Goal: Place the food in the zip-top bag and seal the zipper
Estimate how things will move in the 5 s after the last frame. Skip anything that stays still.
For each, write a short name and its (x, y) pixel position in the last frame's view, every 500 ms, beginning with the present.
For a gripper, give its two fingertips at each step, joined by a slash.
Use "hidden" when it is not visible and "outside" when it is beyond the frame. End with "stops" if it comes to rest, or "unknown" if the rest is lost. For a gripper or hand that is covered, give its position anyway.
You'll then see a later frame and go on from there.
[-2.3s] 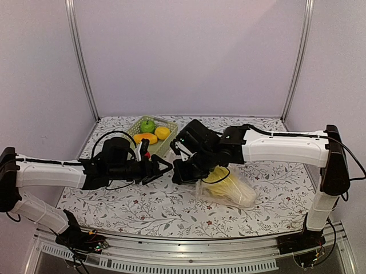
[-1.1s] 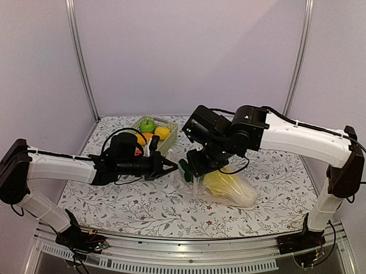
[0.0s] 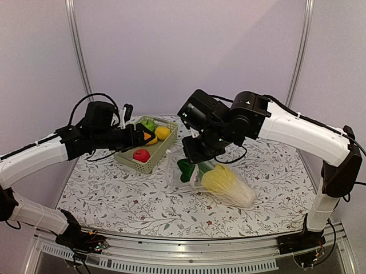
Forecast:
clear zip-top bag: (209, 179) (209, 179) (209, 179) (209, 179) (208, 179) (204, 178) (197, 176) (195, 176) stops
yellow-white napa cabbage: (228, 186) (228, 186) (228, 186) (228, 186) (227, 186) (224, 186) (214, 187) (210, 188) stops
dark green leafy vegetable: (192, 170) (192, 170) (192, 170) (192, 170) (192, 170) (190, 169) (186, 165) (184, 163) (180, 162) (178, 164) (177, 165)
red apple: (141, 155) (141, 155) (142, 156) (141, 157) (139, 149) (133, 127) (161, 151) (178, 165) (192, 178) (197, 185) (197, 187)
robot's left gripper: (141, 141)/(154, 136) (133, 146)/(152, 143) (133, 154)/(150, 154) (135, 156)/(149, 156) (130, 150)/(144, 150) (126, 124)/(137, 123) (153, 145)/(159, 146) (174, 164)/(182, 165) (178, 165)/(188, 169) (167, 156)/(179, 161) (126, 125)/(143, 126)
robot's right gripper: (190, 157)/(191, 157) (190, 157)/(190, 157) (190, 157)/(190, 157) (190, 157)/(190, 157) (190, 156)/(190, 156) (188, 152)/(189, 152) (182, 148)/(182, 148) (179, 145)/(179, 145) (179, 145)/(180, 145) (180, 145)/(180, 145) (183, 144)/(183, 144)

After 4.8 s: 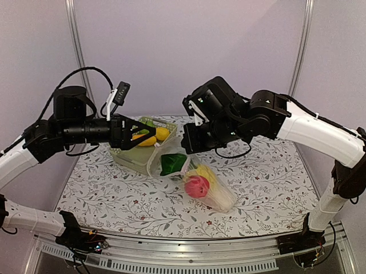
red apple: (197, 187) (198, 187) (201, 188) (203, 188) stops
orange-yellow mango: (144, 140) (144, 140) (144, 140) (144, 140) (145, 140) (146, 143) (148, 145) (147, 146) (143, 141) (137, 124) (146, 128)
robot's left gripper: (144, 126)/(155, 131) (125, 134)/(143, 133) (135, 124)/(150, 125) (139, 130)/(152, 133) (139, 134)/(152, 138) (140, 144)/(154, 150) (135, 139)/(152, 141) (139, 148)/(154, 147) (137, 147)/(147, 147) (122, 119)/(132, 118) (146, 138)/(149, 142)
robot's right gripper: (183, 144)/(183, 144) (183, 144)/(183, 144) (187, 143)/(187, 143) (189, 142)/(189, 142) (191, 142)/(191, 142) (195, 143)/(195, 143) (195, 142)/(195, 142) (194, 142)/(194, 142) (193, 143)/(193, 143) stops

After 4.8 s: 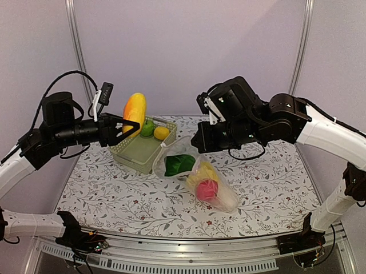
clear zip-top bag: (196, 175) (194, 175) (192, 177) (188, 180) (188, 182) (189, 181) (191, 179) (194, 177) stops
dark green leafy vegetable: (182, 166) (179, 166) (178, 169) (173, 172) (172, 172) (173, 172) (175, 170) stops
red apple: (206, 190) (203, 191) (202, 193) (197, 195) (198, 198) (198, 198) (202, 196) (204, 195) stops
orange-yellow mango: (134, 115) (160, 144) (169, 163) (171, 170) (183, 183) (184, 183) (187, 181) (189, 179) stops
robot's left gripper: (133, 123)/(139, 126) (159, 156)/(164, 161) (164, 169)/(169, 174) (168, 173)/(173, 179) (172, 170)/(180, 179) (162, 154)/(170, 165) (128, 127)/(145, 127) (133, 132)/(148, 127) (136, 128)/(151, 125) stops
robot's right gripper: (193, 142)/(193, 142) (190, 142)/(190, 142) (187, 147)/(187, 147) (179, 152)/(179, 152) (177, 154)/(177, 154) (182, 154)/(182, 154) (191, 146)/(191, 146) (195, 143)/(195, 143) stops

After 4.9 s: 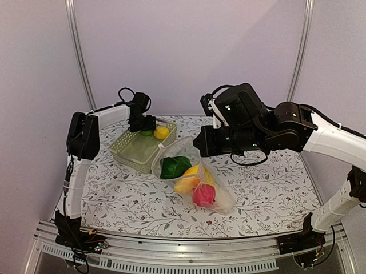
green apple: (146, 128) (146, 128) (141, 123) (137, 120) (143, 134) (166, 149) (187, 169) (199, 172) (192, 181) stops
robot's left gripper: (138, 129)/(153, 128) (139, 129)/(152, 127) (135, 124)/(149, 122) (122, 121)/(135, 116) (134, 135)/(139, 134) (158, 147)/(163, 149) (180, 166)/(191, 172) (189, 169)/(202, 176) (186, 165)/(204, 174) (154, 144)/(170, 153) (153, 162)/(163, 166)

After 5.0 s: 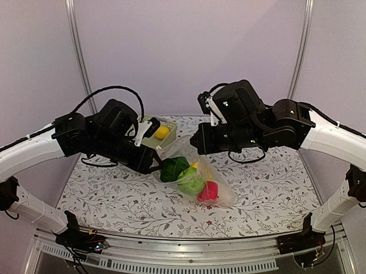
clear zip-top bag: (194, 174) (183, 161) (180, 157) (186, 160) (191, 163) (193, 167) stops
yellow-white napa cabbage: (214, 185) (174, 184) (167, 182) (189, 185) (206, 187) (213, 189) stops
dark green leafy vegetable: (176, 170) (168, 152) (169, 147) (178, 146) (184, 148) (185, 154) stops
red apple: (207, 191) (190, 189) (185, 187) (193, 189) (201, 191) (208, 194) stops
orange-yellow mango: (190, 174) (179, 169) (178, 167) (187, 167) (195, 169) (200, 173) stops
robot's left gripper: (153, 162)/(162, 166) (170, 137)/(170, 137) (175, 136)/(175, 136) (165, 138)/(170, 138) (141, 122)/(158, 120) (131, 121)/(148, 114) (141, 135)/(159, 127) (151, 136)/(167, 132) (152, 134)/(169, 131) (153, 136)/(169, 133) (155, 135)/(169, 133)
robot's right gripper: (192, 141)/(192, 141) (198, 129)/(198, 129) (205, 133)/(205, 133) (205, 133)/(205, 133) (205, 133)/(205, 133) (205, 135)/(205, 135) (204, 134)/(205, 134) (205, 134)/(205, 134) (205, 134)/(205, 134) (204, 135)/(204, 135) (202, 136)/(202, 136)

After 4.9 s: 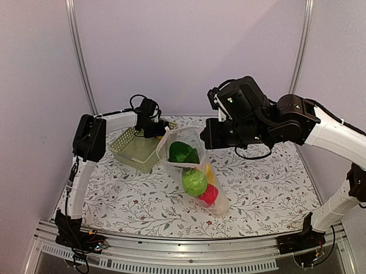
yellow lemon: (161, 132) (150, 123) (140, 114) (129, 103) (150, 126) (177, 134) (186, 147) (191, 152) (189, 159) (182, 167) (182, 170)
robot's left gripper: (155, 135)/(169, 133) (155, 135)/(168, 134) (140, 113)/(154, 109) (127, 106)/(139, 102) (148, 128)/(158, 129) (175, 135)/(187, 140) (183, 150)/(194, 156) (188, 154)/(200, 160) (191, 158)/(206, 166) (184, 150)/(201, 159) (176, 152)/(185, 156)

